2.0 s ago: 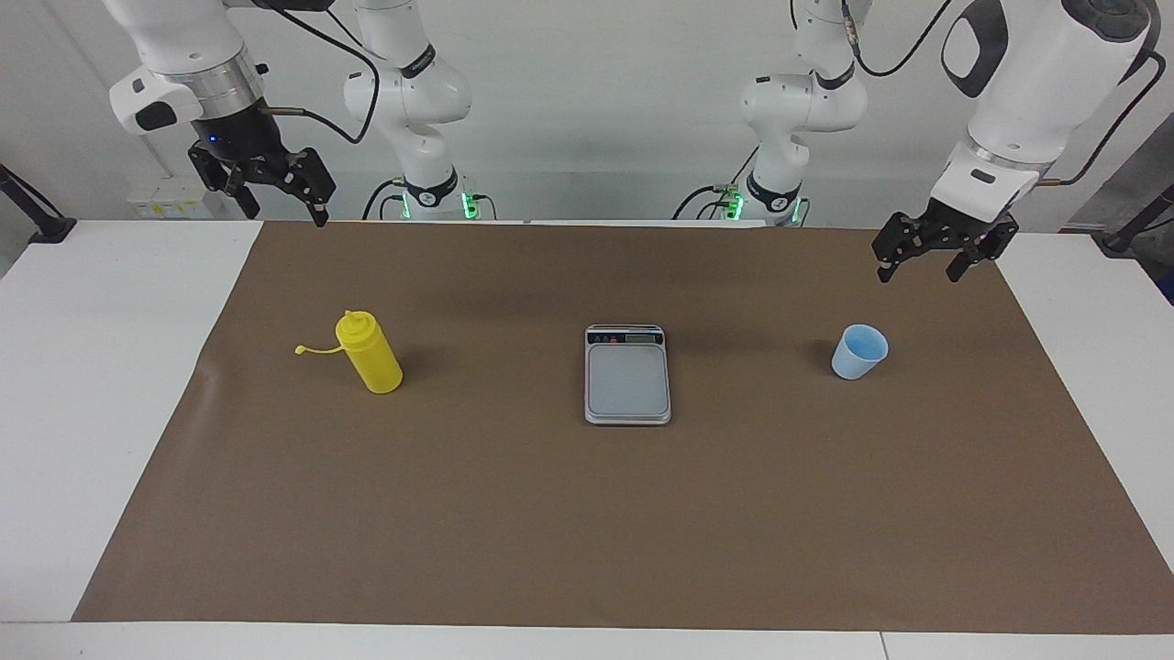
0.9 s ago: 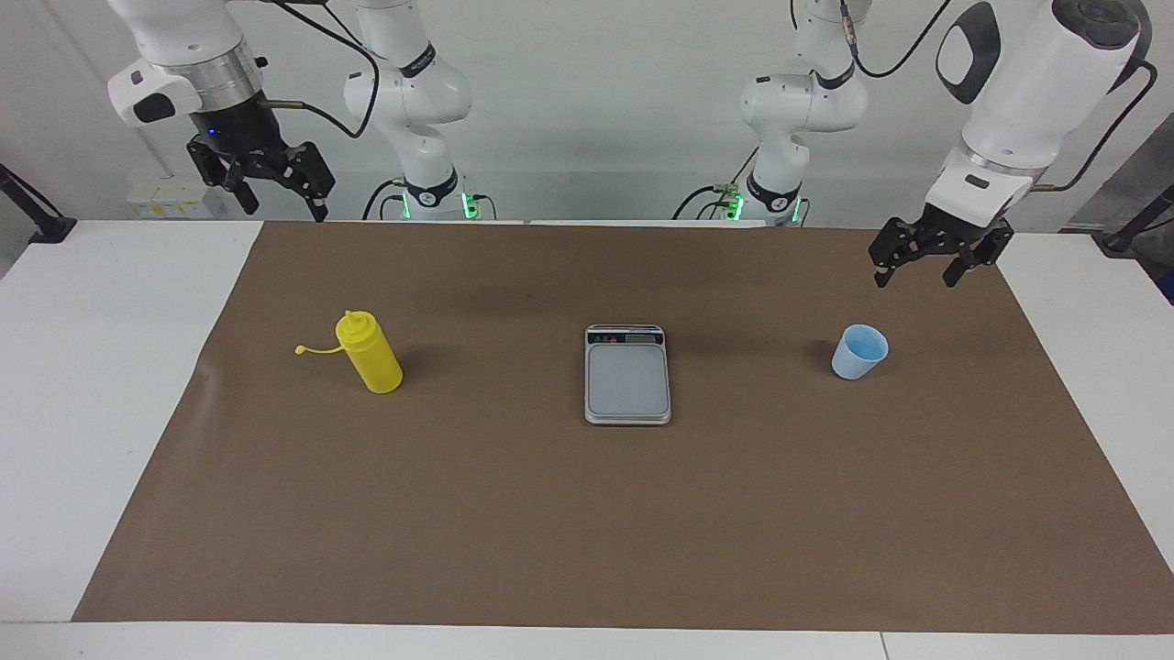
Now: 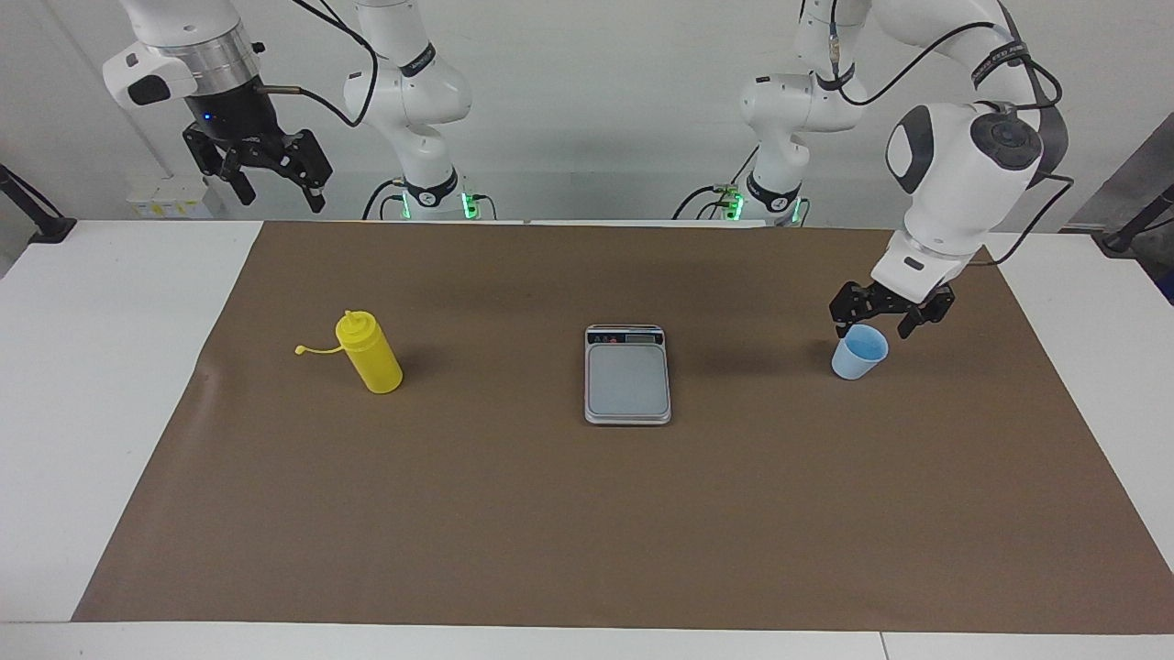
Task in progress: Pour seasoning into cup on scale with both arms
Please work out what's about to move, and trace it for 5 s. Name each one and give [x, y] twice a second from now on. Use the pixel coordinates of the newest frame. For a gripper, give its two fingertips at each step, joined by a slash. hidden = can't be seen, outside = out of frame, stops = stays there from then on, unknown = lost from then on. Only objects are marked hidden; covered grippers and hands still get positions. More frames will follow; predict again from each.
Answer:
light blue cup: [858, 352] [858, 352] [858, 352] [858, 352] [858, 352] [858, 352] [858, 351] [853, 348] [851, 343] [849, 354] [813, 363]
robot's left gripper: [836, 336]/[891, 336] [822, 338]/[874, 338] [816, 333]/[867, 332] [810, 332]/[859, 332] [806, 332]/[855, 334] [807, 334]/[852, 336] [811, 336]/[851, 339] [809, 337]/[843, 340] [826, 341]/[833, 342] [828, 347]/[833, 348] [764, 355]/[769, 356]

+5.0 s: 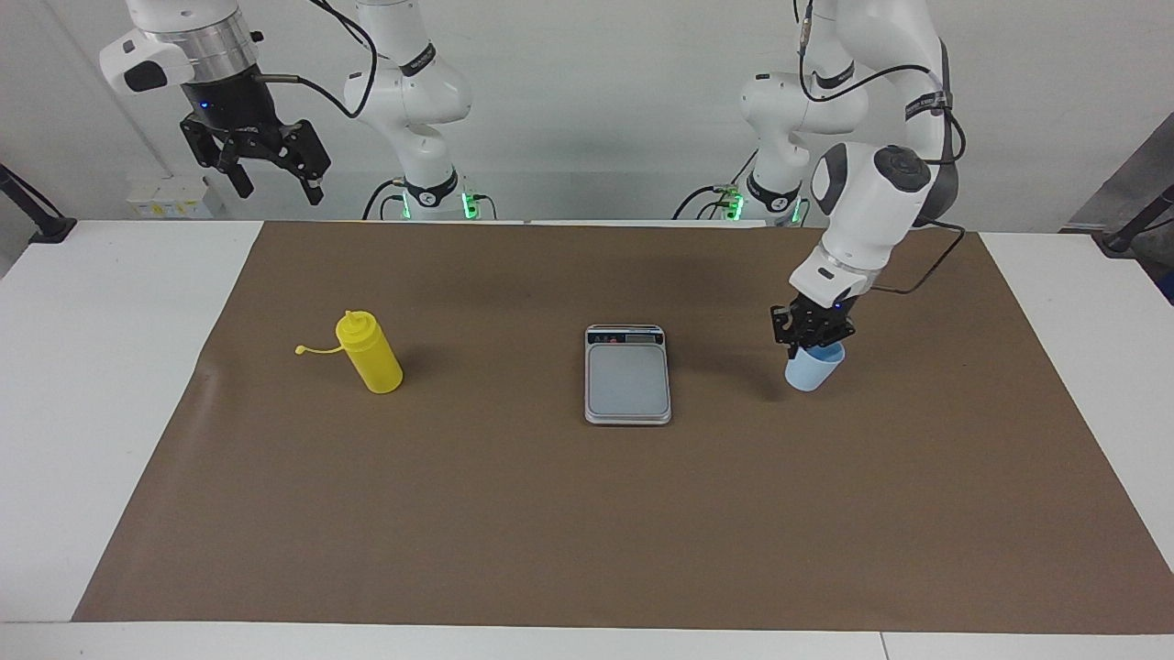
light blue cup: [814, 363] [734, 347] [637, 354] stops
robot's left gripper: [766, 355]/[770, 356] [678, 327]/[683, 327] [612, 353]/[617, 353] [612, 360]/[617, 359] [610, 365]/[614, 365] [612, 367]/[617, 367] [606, 370]/[630, 368] [602, 363]/[627, 361] [615, 348]/[641, 345] [695, 322]/[724, 320] [824, 283]/[855, 282]
robot's right gripper: [249, 193]/[314, 200] [249, 193]/[314, 200] [249, 193]/[314, 200] [249, 193]/[314, 200] [249, 193]/[314, 200] [249, 193]/[314, 200] [249, 193]/[314, 200] [249, 193]/[314, 200] [247, 186]/[312, 193] [246, 190]/[312, 197] [252, 221]/[320, 222]

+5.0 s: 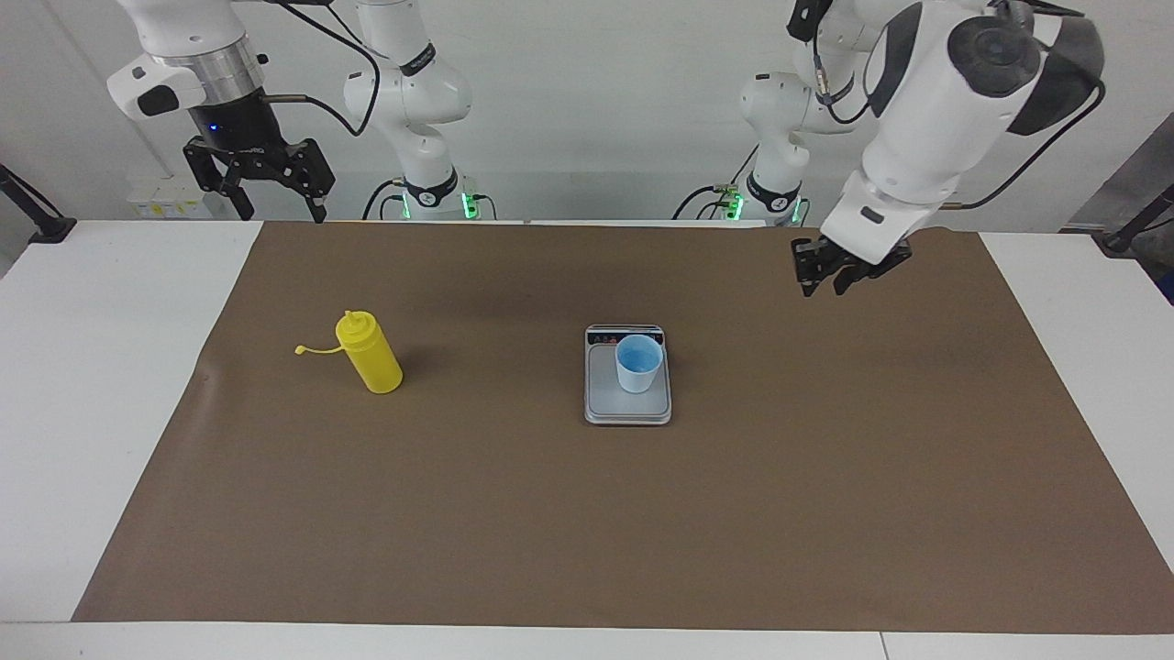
robot's left gripper: [822, 284]/[852, 283] [897, 258]/[928, 257] [927, 260]/[960, 260] [902, 282]/[934, 280] [887, 280]/[934, 276] [900, 280]/[953, 273] [905, 279]/[962, 271] stops
robot's right gripper: [251, 220]/[320, 222] [278, 267]/[343, 250] [281, 286]/[336, 255] [284, 293]/[331, 256] [281, 306]/[325, 268] [298, 333]/[334, 294] [324, 351]/[355, 311] [339, 364]/[367, 322] [346, 367]/[374, 325] [354, 373]/[382, 331] [360, 377]/[388, 334]

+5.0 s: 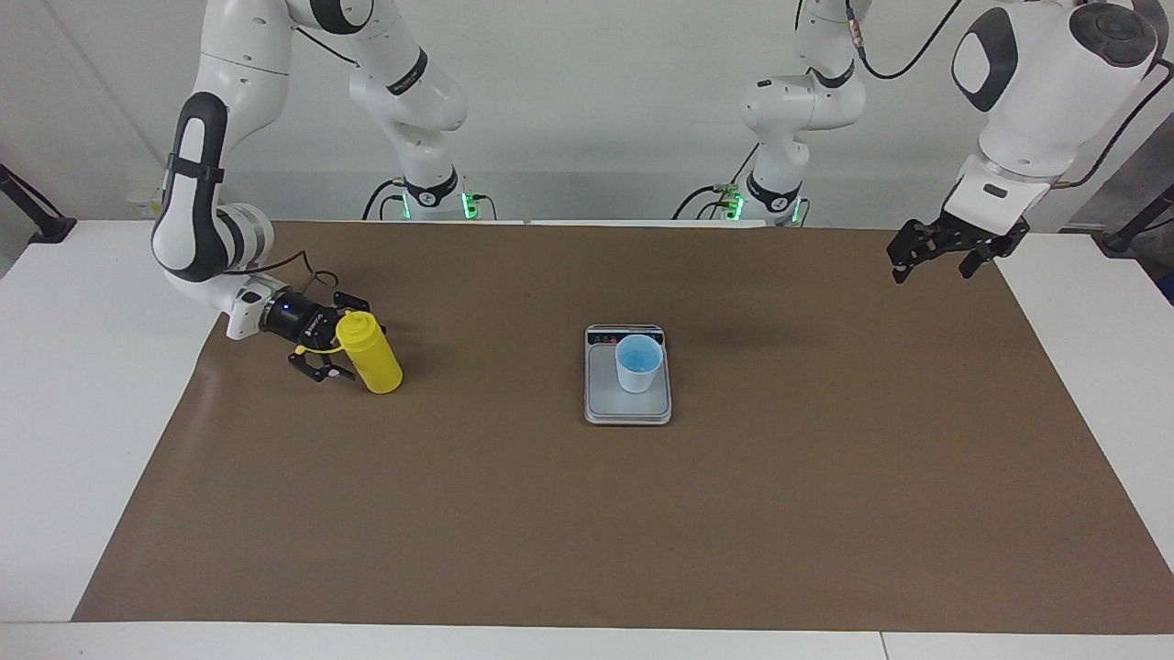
yellow squeeze bottle: [369, 352] [368, 353] [367, 354] [397, 362] [441, 373] [508, 379] [538, 373] [555, 366] stops
robot's right gripper: [360, 377]/[388, 334] [370, 376]/[392, 341] [378, 371]/[392, 349] [395, 377]/[409, 355] [459, 394]/[473, 373] [517, 402]/[530, 383] [550, 395]/[560, 377] [566, 388]/[574, 370] [565, 382]/[572, 364] [558, 384]/[565, 366] [556, 384]/[561, 368]

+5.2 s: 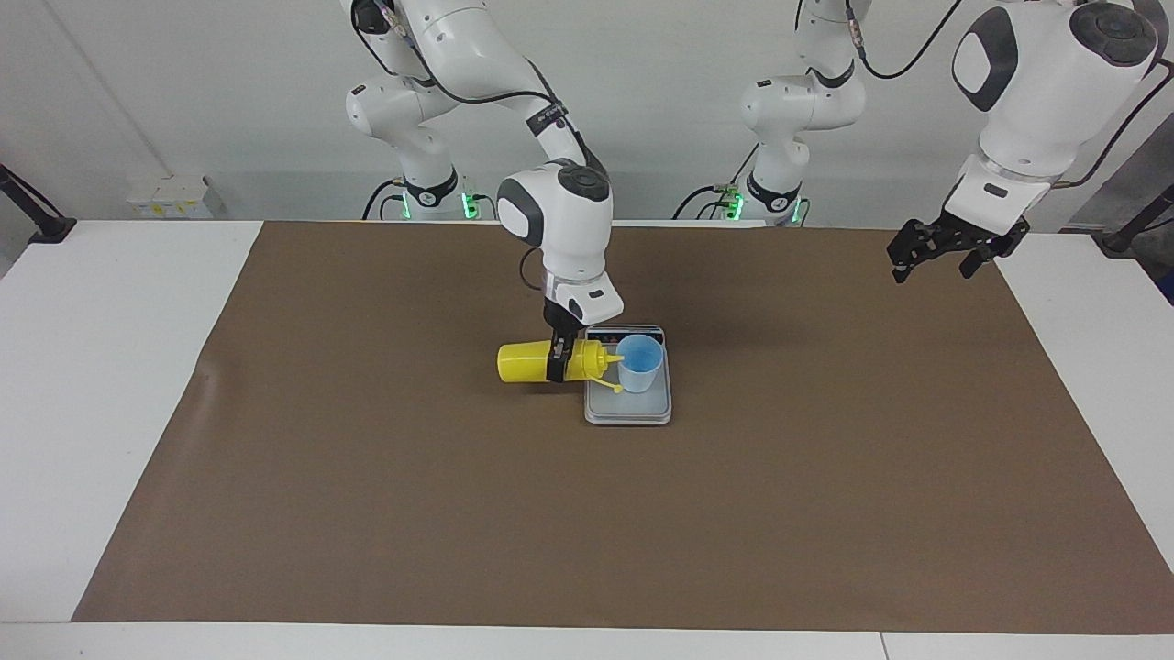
yellow squeeze bottle: [554, 361] [552, 350] [556, 339] [565, 343] [567, 335] [572, 332] [576, 330] [573, 331] [547, 335] [487, 340] [471, 345]
robot's right gripper: [553, 382]/[557, 366] [554, 372]/[557, 356] [554, 363]/[556, 348] [562, 367]/[565, 353] [565, 360]/[566, 348] [569, 357]/[569, 346] [577, 355]/[575, 345] [572, 357]/[571, 347] [523, 360]/[528, 350] [488, 363]/[497, 352] [471, 371]/[483, 359]

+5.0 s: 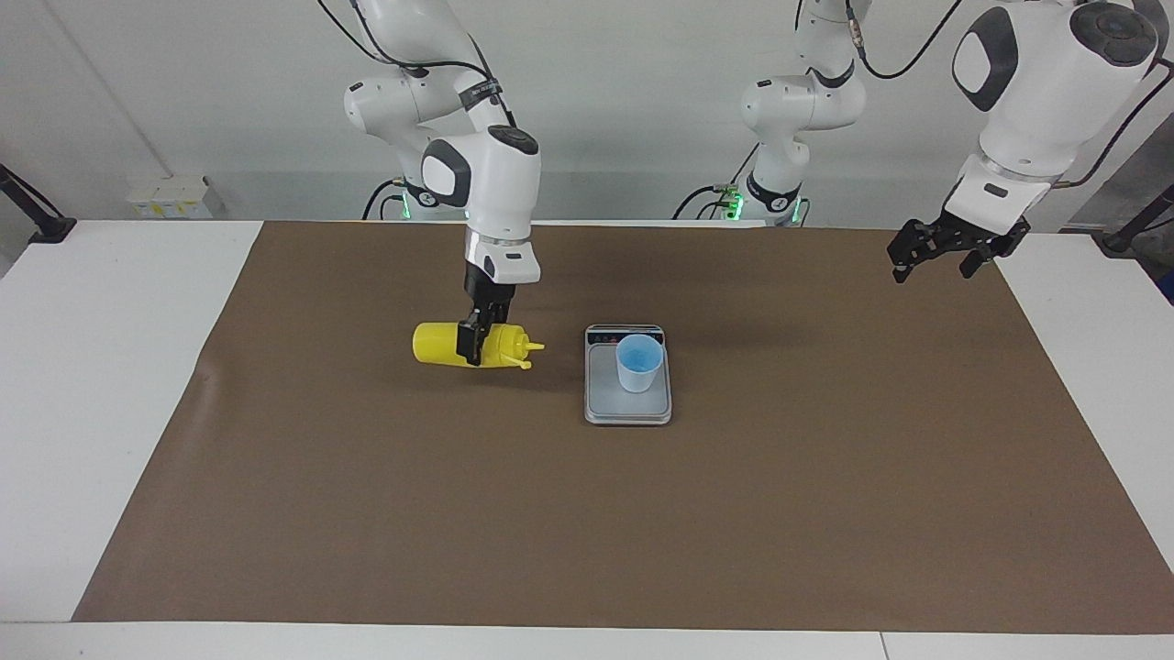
yellow squeeze bottle: [471, 345] [470, 348] [454, 357] [437, 359] [419, 357] [397, 347] [384, 339] [384, 342] stops
robot's right gripper: [471, 370]/[482, 359] [467, 378]/[480, 367] [449, 381]/[463, 370] [443, 383]/[458, 370] [428, 381]/[444, 366] [406, 366]/[420, 350] [390, 354]/[403, 338] [400, 358]/[412, 341] [387, 365]/[410, 334] [373, 367]/[404, 329] [364, 350]/[395, 311]

